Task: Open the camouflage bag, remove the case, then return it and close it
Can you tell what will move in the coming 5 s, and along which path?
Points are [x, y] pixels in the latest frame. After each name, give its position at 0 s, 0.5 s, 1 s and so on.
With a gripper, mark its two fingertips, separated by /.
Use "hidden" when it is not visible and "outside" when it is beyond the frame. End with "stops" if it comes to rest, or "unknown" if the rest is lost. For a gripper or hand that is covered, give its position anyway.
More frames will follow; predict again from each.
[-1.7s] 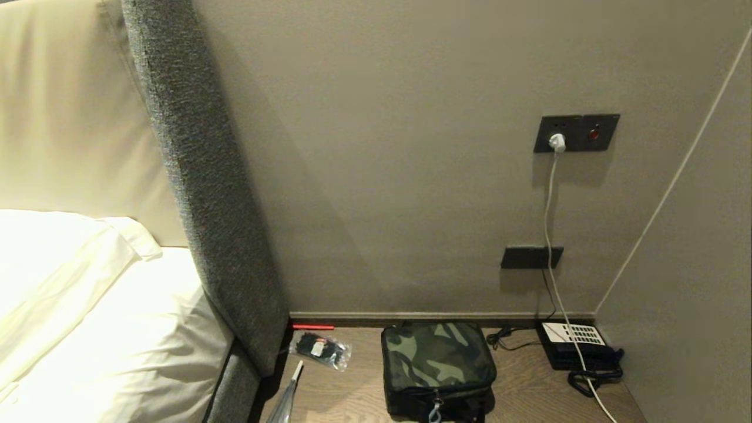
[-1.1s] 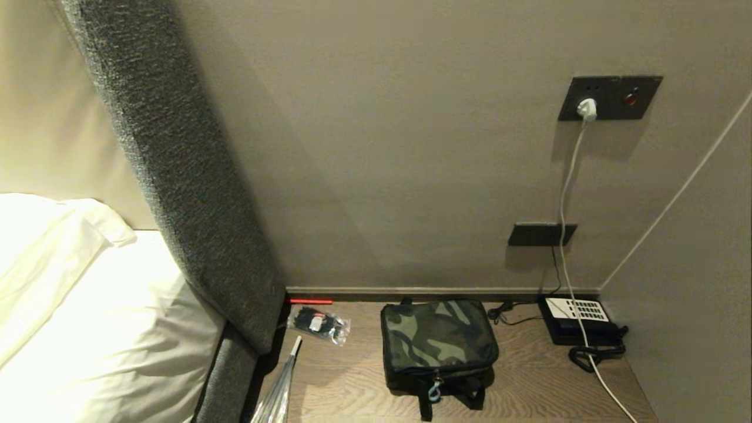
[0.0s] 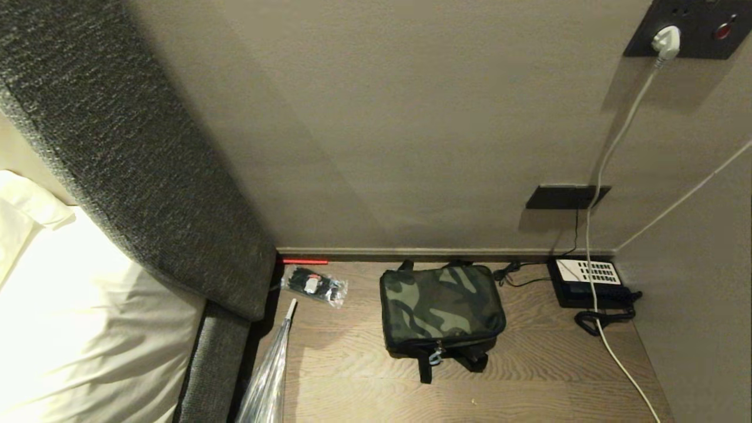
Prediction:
robot's right gripper: outside outside outside outside [583, 249]/[584, 249] [489, 291]/[509, 283] [454, 314]/[487, 298] [447, 355]/[487, 341] [443, 360]/[486, 349] [463, 363]/[511, 350] [482, 368]/[533, 354]

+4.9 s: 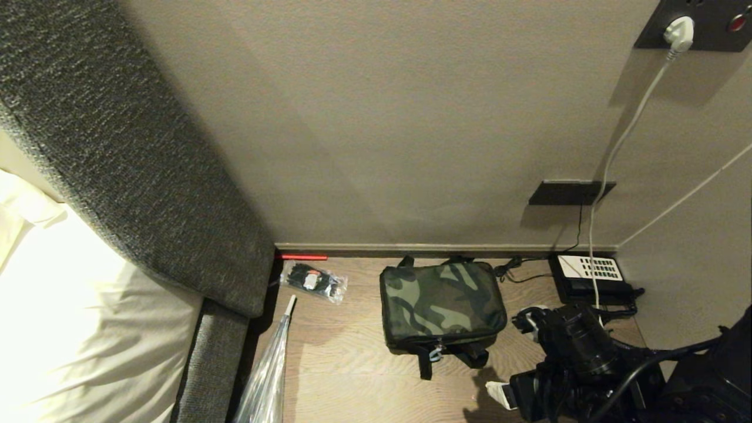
camouflage bag: [443, 308] [443, 306] [445, 297] [448, 282] [451, 267] [455, 256] stops
robot's right gripper: [480, 370]/[531, 355] [482, 366]/[534, 351] [480, 362]/[531, 348] [475, 359]/[526, 346] [469, 354]/[519, 341] [463, 347]/[513, 335] [456, 326]/[505, 318] [434, 302]/[479, 296] [426, 313]/[469, 306] [423, 297]/[465, 293] [434, 295]/[459, 292]

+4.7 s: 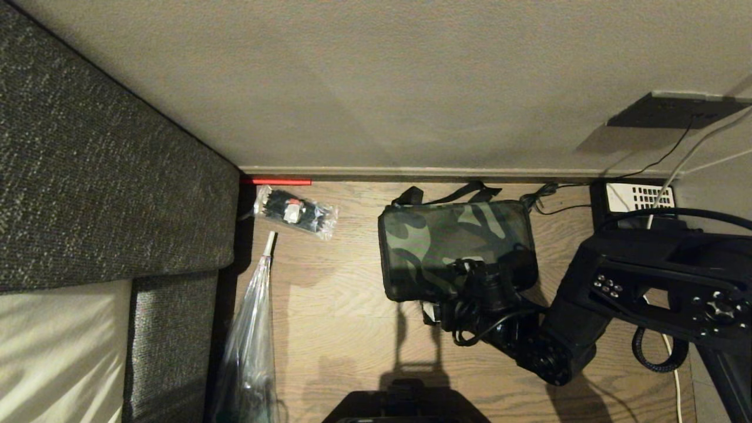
robot's right gripper: [424, 297]/[466, 292] [437, 293]/[455, 291] [451, 298]/[452, 298] [467, 311]/[469, 310] [483, 303]/[484, 303] [503, 299]/[504, 298] [524, 303]/[525, 303] [534, 307]/[535, 307] [534, 301]/[536, 300] [537, 294]/[538, 294] [541, 291]/[542, 291]

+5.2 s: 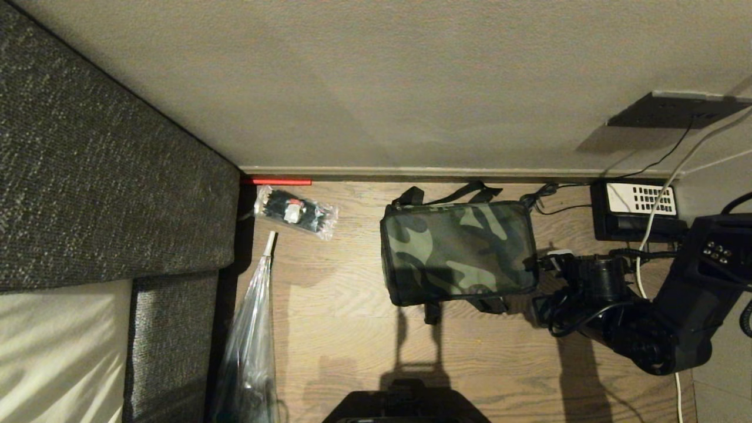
robot's right gripper: [542, 288]/[544, 288] [544, 282]/[546, 282] [543, 277]/[544, 277] [542, 271]/[543, 270] [542, 263]/[544, 263] [546, 259]/[547, 258] [546, 252]/[547, 252] [543, 249]/[545, 249] [542, 241]/[543, 241] [541, 233]/[542, 233] [540, 226]/[542, 226]

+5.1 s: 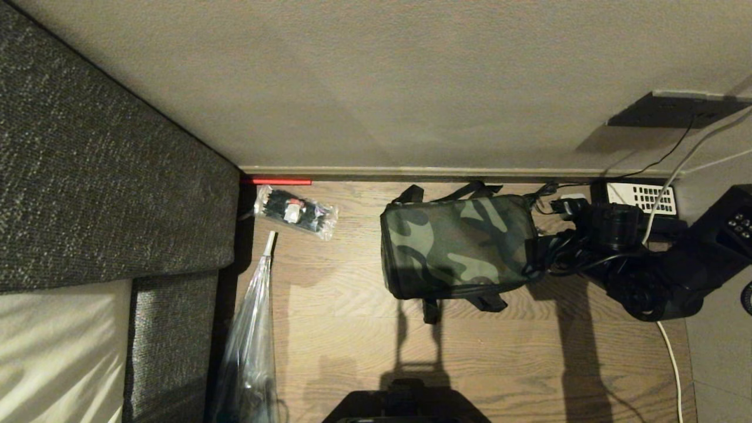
robot's right gripper: [540, 225]/[541, 225] [539, 214]/[540, 214] [537, 209]/[538, 209] [533, 199]/[535, 199] [532, 193]/[533, 193] [532, 194]/[534, 194] [532, 185]/[534, 185] [529, 180]/[530, 180] [527, 175]/[529, 175] stops

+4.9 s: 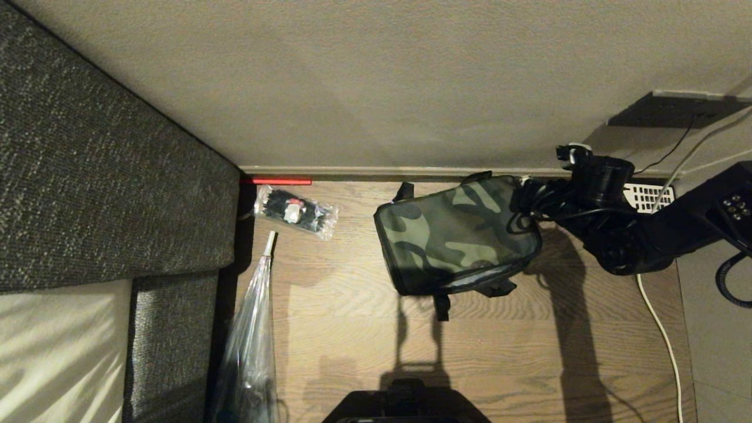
camouflage bag: [457, 236] [453, 239] [447, 244] [434, 255] stops
robot's right gripper: [528, 170]/[529, 171] [522, 195]/[523, 195] [508, 226]/[509, 226] [497, 242]/[498, 243] [513, 229]/[514, 229] [520, 221]/[521, 221] [519, 211]/[520, 211] [518, 203]/[519, 203] [517, 195]/[518, 196] [513, 199]/[514, 199] [512, 213]/[513, 213]

